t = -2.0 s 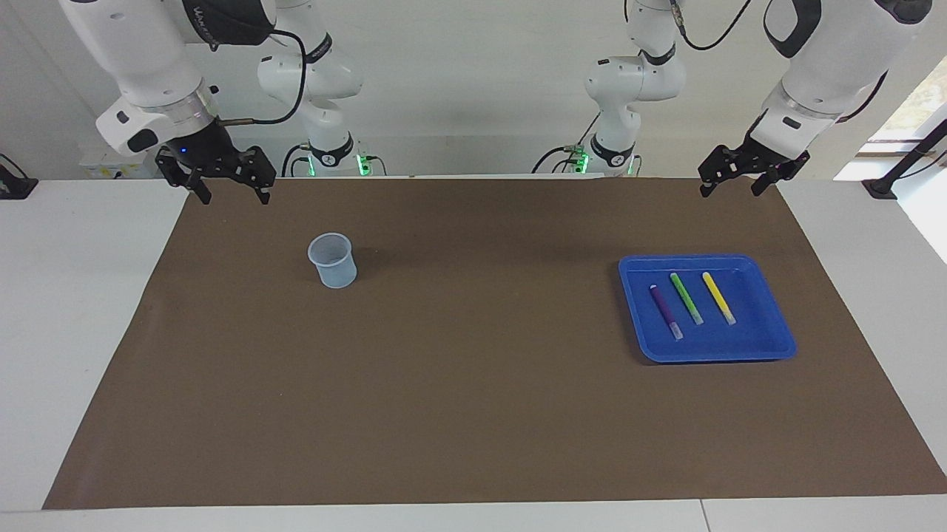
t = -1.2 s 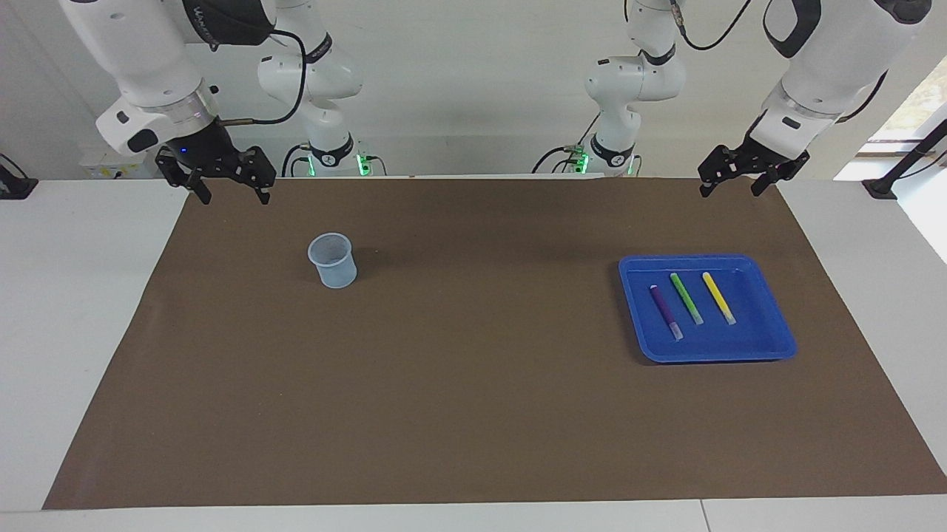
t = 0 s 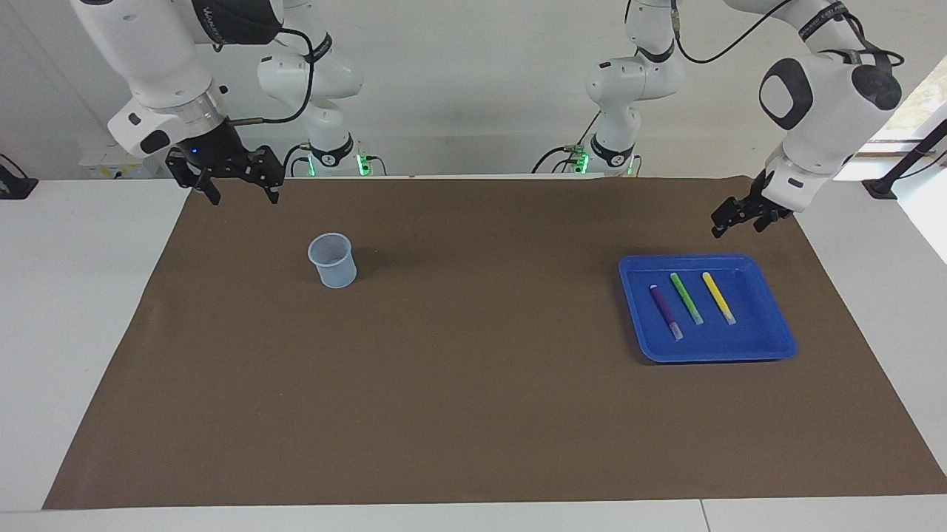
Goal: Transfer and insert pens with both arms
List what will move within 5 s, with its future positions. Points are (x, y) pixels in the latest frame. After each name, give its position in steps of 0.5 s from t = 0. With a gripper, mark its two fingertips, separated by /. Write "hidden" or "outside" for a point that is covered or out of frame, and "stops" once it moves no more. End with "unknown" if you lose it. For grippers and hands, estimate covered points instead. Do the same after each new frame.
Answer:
yellow pen: (719, 299) (719, 299) (719, 299) (719, 299) (720, 299) (723, 296) (681, 269) (617, 237) (554, 210) (525, 201) (518, 199)
robot's left gripper: (716, 235)/(755, 229) (709, 295)/(746, 291) (711, 309)/(746, 306) (712, 310)/(739, 307) (719, 309)/(726, 308) (722, 309)/(728, 308) (698, 284)/(703, 281) (618, 246)/(619, 240) (543, 219)/(544, 213) (532, 213)/(531, 206) (527, 212)/(526, 205)
robot's right gripper: (220, 201)/(274, 200) (246, 202)/(297, 196) (302, 210)/(340, 202) (345, 200)/(380, 197) (356, 200)/(388, 196) (355, 199)/(388, 195) (363, 199)/(394, 197) (397, 192)/(426, 190) (452, 181)/(479, 180) (466, 180)/(500, 174) (479, 180)/(501, 175)

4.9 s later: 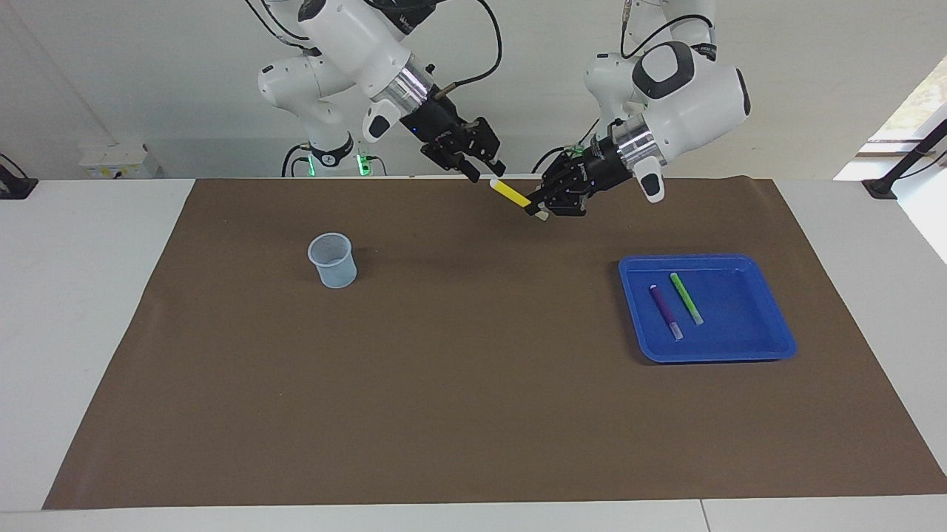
yellow pen: (518, 199) (518, 199) (518, 199) (518, 199) (518, 199) (517, 199) (513, 201) (466, 222) (338, 227) (304, 230) (306, 233)
robot's left gripper: (527, 212)/(526, 205) (527, 212)/(526, 205) (527, 212)/(526, 205) (527, 211)/(525, 205) (527, 211)/(525, 205) (527, 211)/(525, 205) (526, 212)/(524, 205) (534, 214)/(527, 185) (574, 232)/(563, 199) (611, 256)/(613, 229) (668, 280)/(686, 261)
robot's right gripper: (478, 180)/(502, 174) (481, 184)/(501, 177) (487, 184)/(502, 179) (488, 186)/(504, 181) (489, 187)/(503, 182) (490, 188)/(500, 185) (491, 189)/(498, 186) (445, 209)/(452, 208) (321, 215)/(330, 214) (285, 220)/(293, 219) (292, 226)/(301, 224)

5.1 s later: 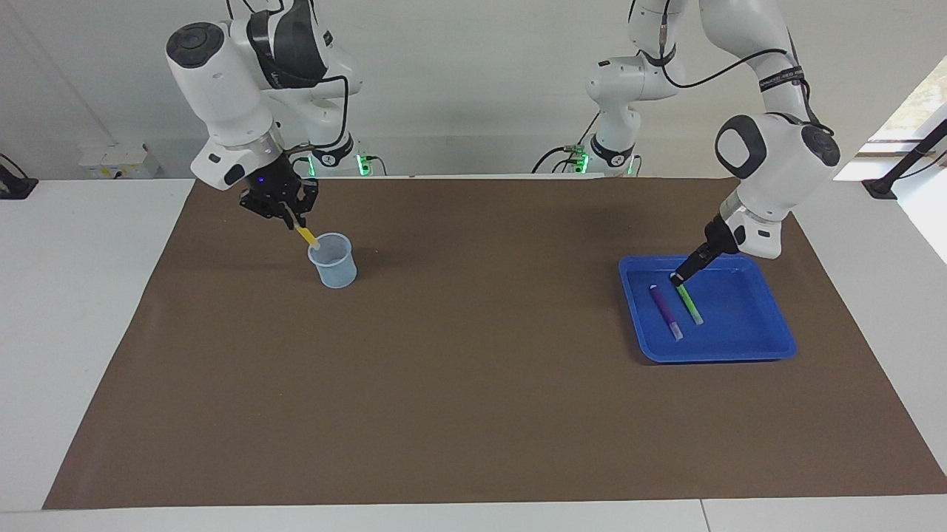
yellow pen: (306, 233) (319, 239) (334, 258) stops
green pen: (687, 299) (687, 299) (687, 299) (687, 298) (690, 297) (690, 297) (684, 266) (606, 221) (542, 205) (526, 199) (513, 193)
robot's left gripper: (673, 283)/(694, 265) (687, 303)/(722, 297) (679, 308)/(710, 305) (684, 309)/(702, 307) (689, 309)/(695, 308) (695, 303)/(701, 303) (679, 274)/(683, 271) (613, 230)/(613, 224) (545, 217)/(545, 211) (523, 207)/(524, 201) (518, 205)/(519, 199)
robot's right gripper: (294, 227)/(303, 225) (310, 234)/(318, 232) (298, 238)/(329, 232) (318, 226)/(360, 216) (383, 217)/(417, 213) (405, 215)/(438, 212) (421, 211)/(452, 207) (441, 205)/(468, 202) (484, 189)/(515, 180) (484, 194)/(520, 183) (492, 195)/(518, 187)

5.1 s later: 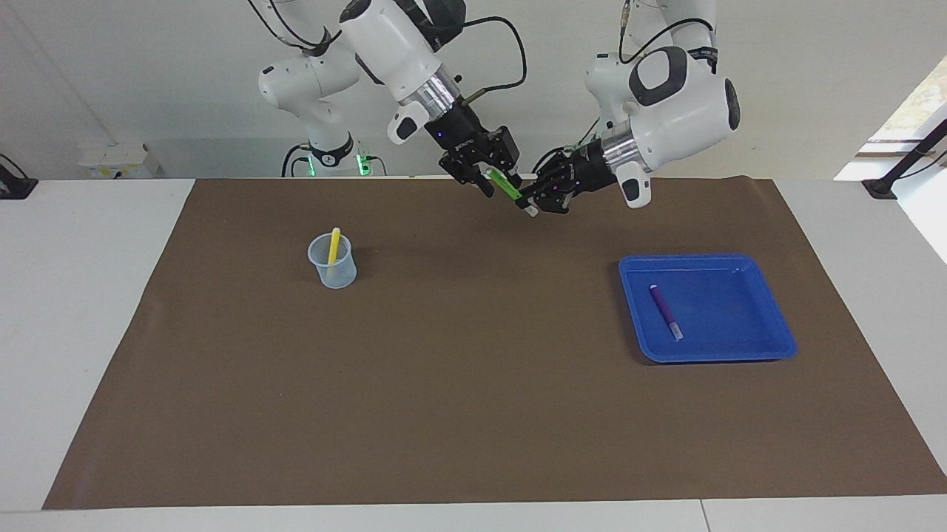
green pen: (512, 192) (512, 192) (507, 195) (495, 202) (361, 215) (319, 234) (324, 249) (335, 258) stops
robot's left gripper: (518, 205)/(519, 199) (518, 205)/(519, 199) (518, 206)/(519, 198) (532, 222)/(534, 189) (571, 240)/(587, 218) (637, 264)/(668, 251) (666, 299)/(701, 293) (653, 317)/(689, 312) (652, 321)/(682, 318) (661, 323)/(673, 322) (663, 323)/(670, 322)
robot's right gripper: (492, 195)/(518, 187) (497, 193)/(514, 188) (502, 192)/(509, 189) (469, 204)/(476, 201) (337, 216)/(346, 214) (310, 236)/(319, 234) (314, 245)/(323, 243) (306, 247)/(334, 241) (326, 195)/(365, 180) (354, 182)/(384, 175) (389, 184)/(417, 181)

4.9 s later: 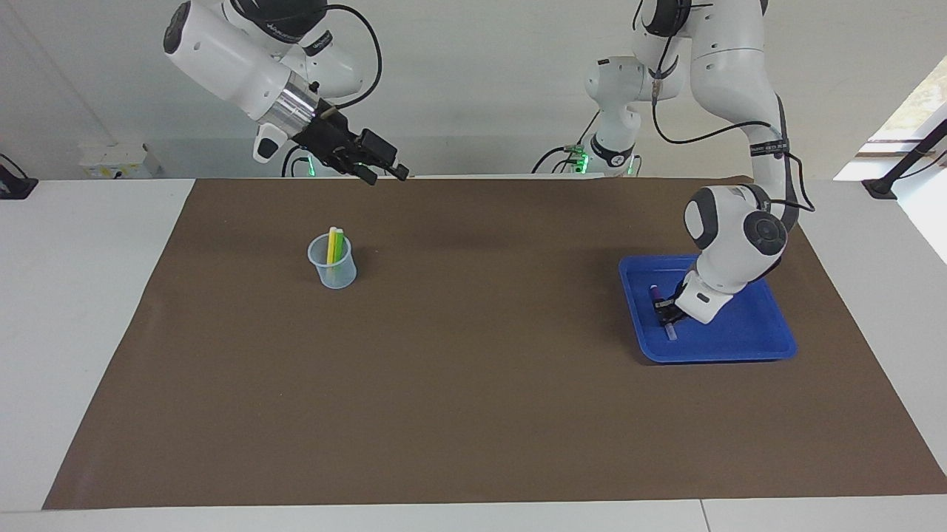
purple pen: (663, 312) (671, 296) (657, 258) (578, 205) (532, 201) (518, 199) (513, 197) stops
robot's left gripper: (662, 323)/(668, 323) (672, 312)/(679, 311) (662, 270)/(666, 267) (586, 219)/(588, 213) (525, 213)/(526, 207) (523, 210)/(523, 204) (517, 207)/(517, 200) stops
robot's right gripper: (377, 182)/(406, 177) (421, 183)/(448, 181) (420, 184)/(447, 182) (430, 181)/(456, 180) (479, 163)/(508, 155) (473, 182)/(501, 173) (478, 186)/(500, 179) (491, 180)/(509, 174) (492, 181)/(507, 176) (494, 185)/(502, 183) (488, 188)/(495, 186)

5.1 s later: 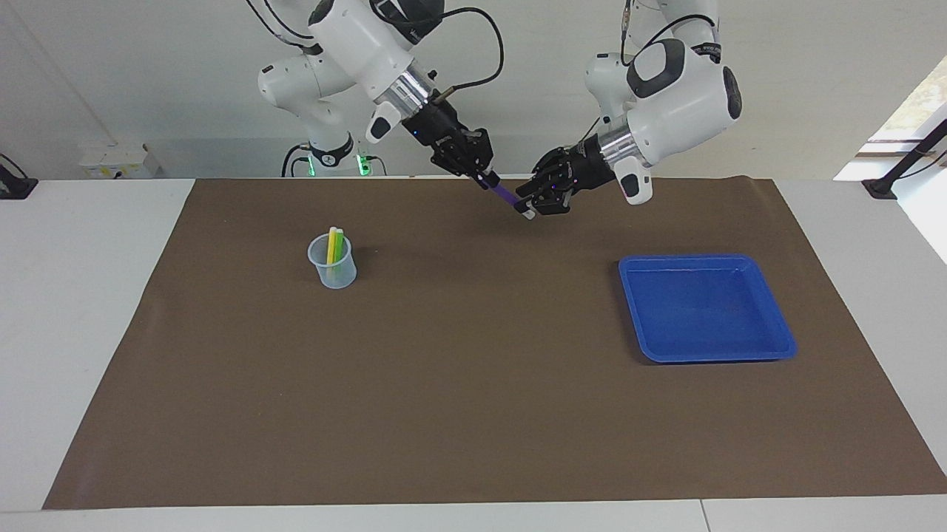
purple pen: (506, 197) (441, 209) (315, 220) (311, 234) (326, 256) (334, 269) stops
robot's left gripper: (517, 210)/(519, 194) (535, 220)/(539, 188) (582, 237)/(591, 209) (635, 238)/(657, 218) (678, 219)/(714, 205) (699, 188)/(746, 182) (698, 199)/(747, 198) (695, 191)/(744, 191) stops
robot's right gripper: (483, 190)/(489, 188) (391, 202)/(399, 200) (302, 214)/(310, 212) (301, 230)/(309, 228) (300, 235)/(315, 232) (255, 185)/(306, 171) (237, 162)/(291, 149) (204, 162)/(261, 156) (192, 169)/(249, 165) stops

